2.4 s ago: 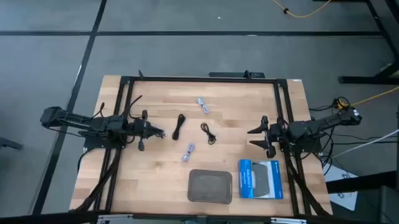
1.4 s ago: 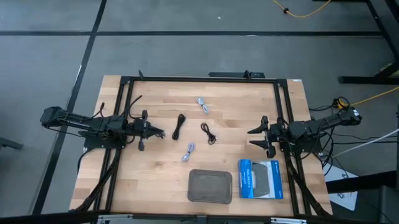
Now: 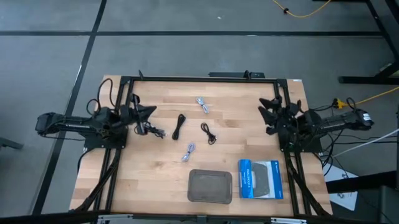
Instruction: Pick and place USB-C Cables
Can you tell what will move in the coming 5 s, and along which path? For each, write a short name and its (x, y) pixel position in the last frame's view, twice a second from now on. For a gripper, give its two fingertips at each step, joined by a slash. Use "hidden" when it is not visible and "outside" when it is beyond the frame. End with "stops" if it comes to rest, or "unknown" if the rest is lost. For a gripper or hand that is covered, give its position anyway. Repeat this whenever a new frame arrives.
white coiled cable: (202, 105) (202, 105) (202, 105) (202, 105) (203, 105) (202, 106) (195, 107) (210, 148) hidden hidden (215, 182)
robot's right gripper: (257, 106)/(259, 99) (221, 86)/(226, 80) (196, 95)/(200, 90) (199, 105)/(205, 102) (202, 108)/(207, 104) (204, 110)/(206, 108) (196, 113)/(196, 112) (213, 156)/(214, 155) (220, 180)/(221, 178) (216, 183)/(217, 179) (207, 184)/(207, 181)

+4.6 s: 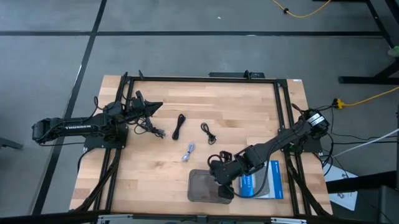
robot's right gripper: (215, 181)/(215, 178) (208, 184)/(208, 181) (206, 186)/(206, 183) (205, 184)/(205, 181) (207, 177)/(207, 174) (204, 143)/(206, 140) (211, 125)/(212, 123) (209, 119)/(211, 116) (205, 126)/(210, 120) (206, 136)/(211, 131) (210, 135)/(211, 134)

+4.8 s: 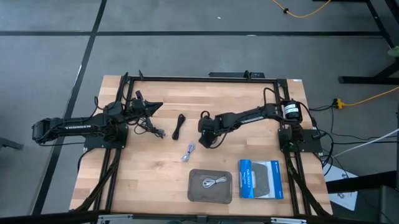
thin black coiled cable: hidden hidden (203, 157) (206, 170) (208, 182) (208, 183) (210, 183) (213, 183) stops
robot's left gripper: (163, 104)/(163, 104) (163, 104)/(163, 104) (163, 104)/(163, 104) (163, 104)/(163, 104) (163, 104)/(163, 104) (163, 104)/(163, 104) (163, 104)/(163, 104) (163, 104)/(163, 104) (163, 104)/(163, 104) (164, 106)/(164, 106) (153, 111)/(153, 111)
robot's right gripper: (208, 136)/(211, 132) (208, 138)/(209, 137) (203, 164)/(203, 162) (206, 181)/(207, 174) (202, 181)/(204, 173) (196, 184)/(197, 176) (209, 184)/(211, 178) (209, 175)/(211, 168) (210, 125)/(215, 120) (244, 103)/(250, 100) (244, 104)/(250, 100)

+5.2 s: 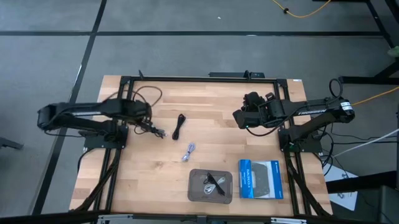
thick black bundled cable: (179, 126) (185, 126) (186, 127) (187, 127) (187, 128) (188, 128) (188, 127) (188, 127) (187, 127) (190, 136) (196, 159)
loosely looped black cable: (150, 129) (171, 133) (178, 135) (181, 136) (182, 136) (181, 137) (181, 137) (181, 137) (180, 137) (180, 137) hidden
robot's left gripper: (140, 121)/(140, 121) (166, 130)/(166, 130) (188, 127)/(188, 127) (189, 128)/(189, 129) (191, 124)/(189, 129) (193, 126)/(190, 131) (192, 125)/(190, 131) (191, 128)/(190, 133) (189, 130)/(188, 134) (197, 134)/(197, 135) (209, 176)/(208, 178)
robot's right gripper: (244, 104)/(250, 100) (244, 104)/(250, 100) (245, 107)/(251, 103) (245, 107)/(251, 104) (245, 107)/(251, 104) (246, 107)/(251, 104) (246, 109)/(251, 105) (245, 109)/(251, 105) (245, 109)/(250, 106) (246, 107)/(252, 103) (252, 107)/(258, 104)

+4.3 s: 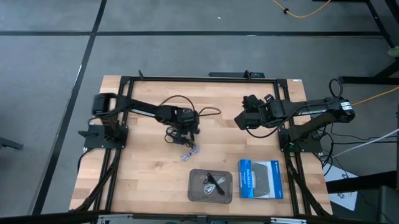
thick black bundled cable: (187, 126) (194, 150) (200, 174) (207, 197) stops
loosely looped black cable: (180, 137) hidden hidden hidden (181, 137) (182, 137) (190, 128) (204, 159) (211, 180) stops
robot's left gripper: (190, 129)/(189, 131) (206, 162)/(205, 163) (213, 185)/(212, 189) (199, 150)/(197, 157) (184, 134)/(182, 139) (182, 138)/(180, 142) (186, 130)/(185, 132) (207, 160)/(207, 163) (213, 186)/(213, 188) (206, 175)/(205, 183) (190, 138)/(190, 146)
robot's right gripper: (245, 109)/(251, 105) (249, 103)/(255, 99) (256, 114)/(262, 111) (256, 120)/(261, 117) (255, 126)/(260, 122) (254, 131)/(259, 126) (252, 130)/(257, 126) (252, 131)/(256, 127) (254, 132)/(259, 127) stops

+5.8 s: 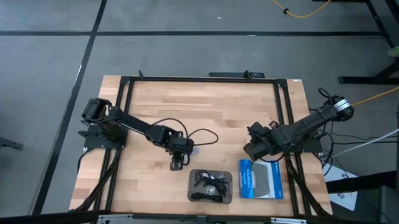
pale lavender coiled cable: (190, 154) (194, 151) hidden hidden hidden hidden hidden (202, 165) (213, 189) (212, 191) (211, 193)
robot's left gripper: (184, 153)/(184, 160) (187, 153)/(187, 154) (188, 146)/(188, 146) (193, 139)/(193, 139) (177, 139)/(177, 142) (177, 141)/(176, 148) (176, 145)/(176, 146) (201, 165)/(201, 166) (210, 191)/(210, 192) (208, 184)/(207, 189) (188, 149)/(188, 154)
robot's right gripper: (254, 139)/(259, 135) (253, 140)/(258, 136) (253, 140)/(258, 136) (253, 140)/(258, 136) (253, 140)/(258, 136) (251, 141)/(256, 137) (252, 144)/(257, 140) (252, 144)/(256, 140) (252, 145)/(257, 141) (252, 147)/(256, 143) (244, 147)/(246, 141)

